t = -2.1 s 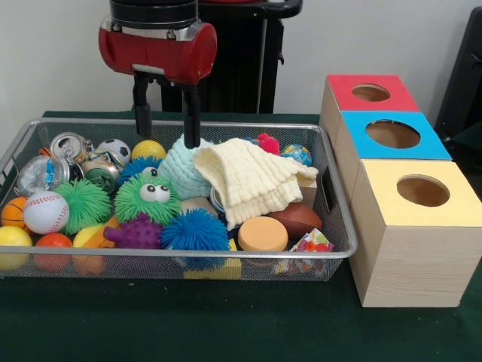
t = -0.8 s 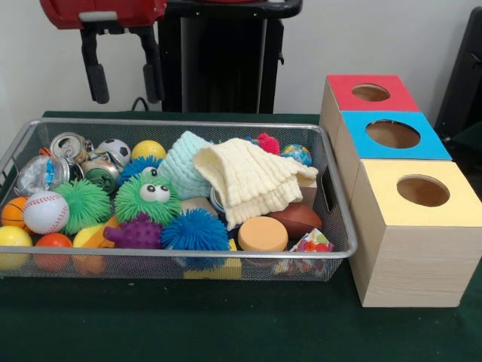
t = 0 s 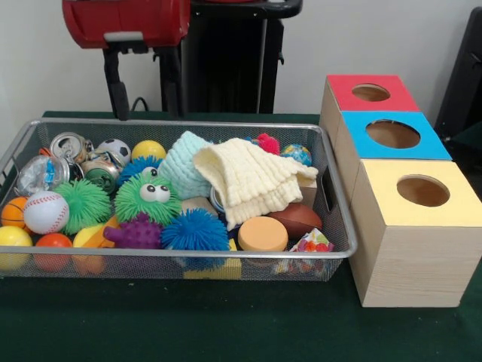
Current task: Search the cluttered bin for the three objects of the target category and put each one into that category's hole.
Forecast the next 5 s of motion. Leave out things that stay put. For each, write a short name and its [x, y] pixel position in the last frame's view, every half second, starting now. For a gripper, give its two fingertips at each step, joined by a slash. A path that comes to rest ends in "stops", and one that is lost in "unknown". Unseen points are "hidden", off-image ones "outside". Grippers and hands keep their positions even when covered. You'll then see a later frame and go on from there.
gripper: [163, 118]/[122, 119] [166, 161]/[126, 159] [152, 151]/[117, 143] [154, 89]/[132, 70] [124, 71]/[108, 50] [88, 94]/[74, 74] [69, 116]/[57, 95] [31, 149]/[22, 127] [58, 161]/[48, 140] [92, 169]/[80, 149] [91, 169]/[79, 149]

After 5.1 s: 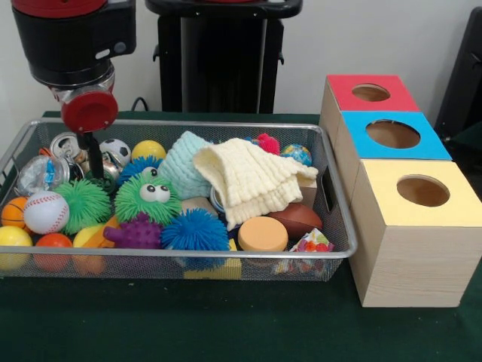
gripper: [90, 168]/[78, 147] [72, 147]/[61, 125] [13, 167]/[7, 144] [21, 172]/[15, 150] [33, 151]/[26, 130] [23, 160]/[17, 138] [34, 177]/[26, 154] [54, 197]/[46, 175] [73, 210]/[62, 189] [54, 177]/[41, 156] [8, 127]/outside

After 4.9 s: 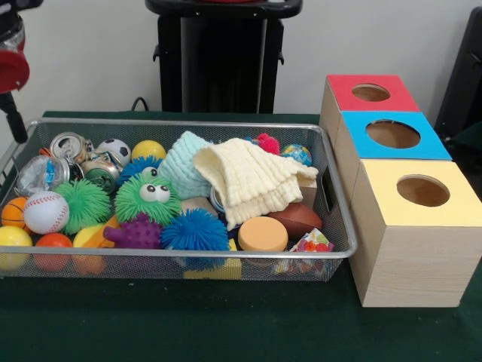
gripper: [12, 132]/[1, 111] outside outside outside [21, 55]/[11, 36] [27, 66]/[17, 47] [30, 91]/[19, 72] [41, 106]/[30, 87] [54, 112]/[42, 93] [35, 157]/[22, 140] [47, 176]/[26, 163]

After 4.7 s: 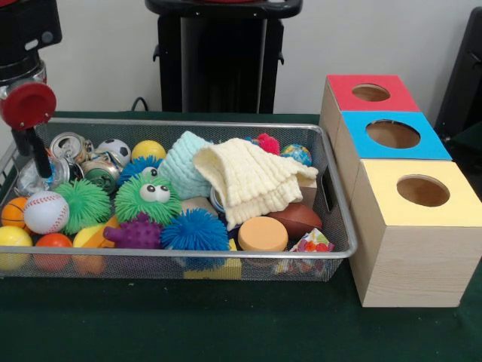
gripper: [36, 171]/[19, 155] [57, 176]/[34, 164] [70, 166]/[44, 156] [57, 184]/[31, 172] [56, 182]/[31, 170] [35, 142]/[9, 130] [26, 145]/[2, 133] [45, 163]/[21, 152] [54, 167]/[30, 155] [56, 174]/[31, 162] [54, 195]/[29, 183]

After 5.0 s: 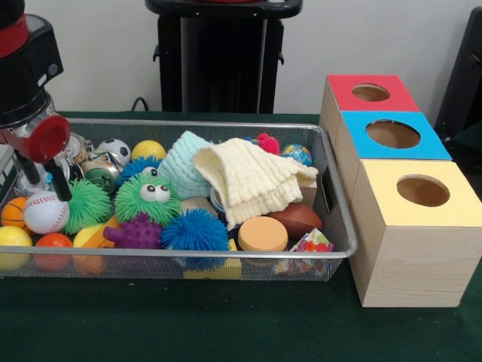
gripper: [54, 194]/[29, 182] [57, 200]/[33, 188] [39, 181]/[14, 168] [26, 149]/[0, 136] [40, 122]/[16, 111] [48, 106]/[23, 95] [44, 107]/[20, 96] [30, 105]/[8, 95] [30, 108]/[8, 98] [39, 136]/[18, 126] [55, 160]/[35, 151]

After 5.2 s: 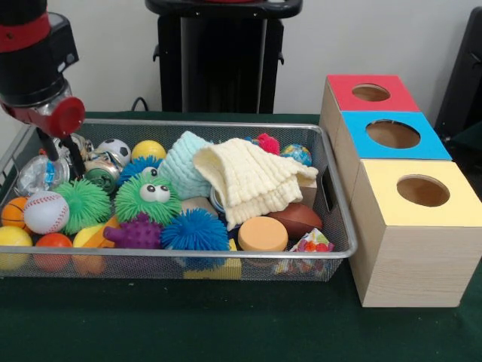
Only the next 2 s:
gripper: [71, 170]/[50, 161] [94, 174]/[70, 165] [79, 166]/[55, 155] [34, 172]/[11, 159] [11, 170]/outside

